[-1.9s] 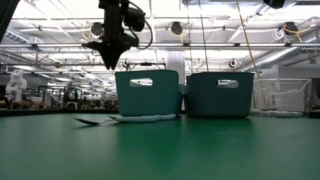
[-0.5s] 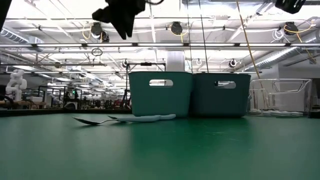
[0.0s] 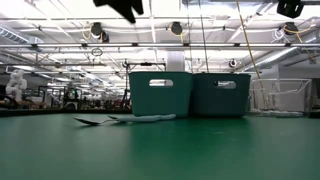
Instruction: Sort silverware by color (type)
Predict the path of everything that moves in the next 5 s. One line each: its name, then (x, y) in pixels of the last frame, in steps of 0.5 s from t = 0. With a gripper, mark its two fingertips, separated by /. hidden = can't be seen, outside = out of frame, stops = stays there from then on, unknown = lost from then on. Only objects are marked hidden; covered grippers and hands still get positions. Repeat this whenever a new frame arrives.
spoon with light blue handle: (119, 120) (119, 120) (119, 120) (120, 120) (124, 120) (154, 79) hidden hidden hidden hidden hidden
robot's left gripper: (136, 22)/(143, 13) (117, 81)/(124, 76) (115, 92)/(127, 86) (115, 123)/(128, 122) (126, 127)/(129, 127) (150, 94)/(151, 94) (188, 11)/(189, 10) outside outside outside outside

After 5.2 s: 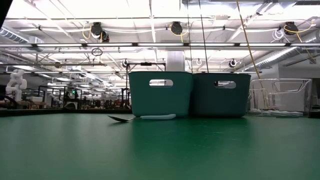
spoon with light blue handle: hidden hidden hidden hidden (222, 10) (220, 10) (219, 14) (219, 27) (214, 47) (209, 66) hidden
robot's right gripper: outside outside outside outside (243, 4)/(244, 7) (238, 1)/(239, 4) (234, 3)/(235, 6) (236, 19)/(238, 20) (232, 32)/(234, 32) (217, 55)/(219, 56) (209, 80)/(211, 80)

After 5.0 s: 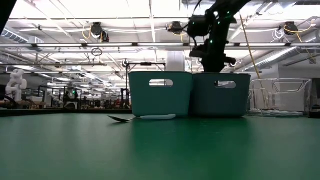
spoon with light blue handle: (143, 118) (143, 118) (143, 118) (143, 118) (143, 118) (143, 118) (146, 118) (151, 119) (166, 107) (181, 75) (196, 40)
robot's left gripper: outside (146, 4)/outside (143, 24)/(145, 20) (130, 84)/(137, 80) (141, 96)/(152, 94) (140, 114)/(151, 115) (142, 123)/(149, 124) (148, 123)/(149, 123) (157, 114)/(158, 114) (184, 81)/(185, 81) (201, 46)/(202, 45)
robot's right gripper: (209, 80)/(211, 80) (211, 86)/(217, 87) (216, 38)/(223, 44) (230, 3)/(234, 15) (230, 4)/(234, 16) (232, 6)/(235, 17) (232, 2)/(236, 14) (232, 1)/(236, 14) (232, 1)/(236, 14) outside/(237, 8) outside

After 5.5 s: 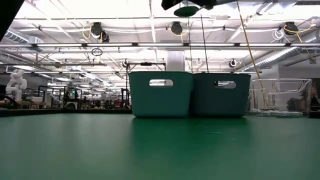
spoon with light blue handle: (211, 4) (199, 0) (193, 0) (193, 0) (198, 0) (205, 2) (215, 7) (230, 21) (231, 42) (223, 63) hidden
robot's left gripper: (211, 6)/(212, 5) outside outside outside outside outside outside outside outside outside (193, 4)/outside
robot's right gripper: outside outside outside outside outside outside outside outside/(251, 2) (243, 27)/(245, 28) (228, 52)/(230, 53) (226, 79)/(228, 79)

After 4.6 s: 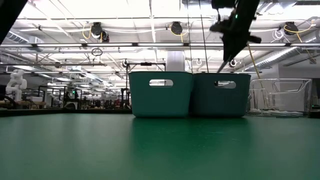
robot's left gripper: outside (193, 5)/outside (185, 11)/outside (165, 22)/(172, 14) (175, 19)/(181, 11) (182, 11)/(189, 3) outside outside outside (123, 3)/(123, 3) (107, 16)/(107, 15)
robot's right gripper: (227, 58)/(229, 59) (228, 81)/(231, 82) (224, 82)/(230, 84) (211, 52)/(219, 58) (215, 14)/(219, 23) (224, 3)/(224, 6) outside outside outside outside (255, 14)/(255, 14)

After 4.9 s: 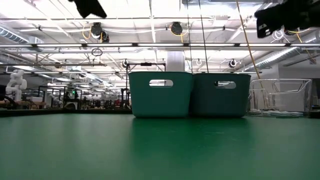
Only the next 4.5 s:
robot's left gripper: (108, 14)/(107, 14) (92, 21)/(92, 21) (76, 27)/(76, 27) (75, 34)/(75, 34) (73, 41)/(73, 41) (73, 41)/(73, 41) (73, 42)/(73, 42) (73, 42)/(73, 42) (73, 42)/(73, 42) (72, 36)/(72, 36)
robot's right gripper: (257, 9)/(257, 9) (253, 27)/(253, 27) (252, 37)/(252, 37) (249, 42)/(249, 42) (250, 47)/(250, 47) (250, 47)/(250, 47) (257, 40)/(257, 40) stops

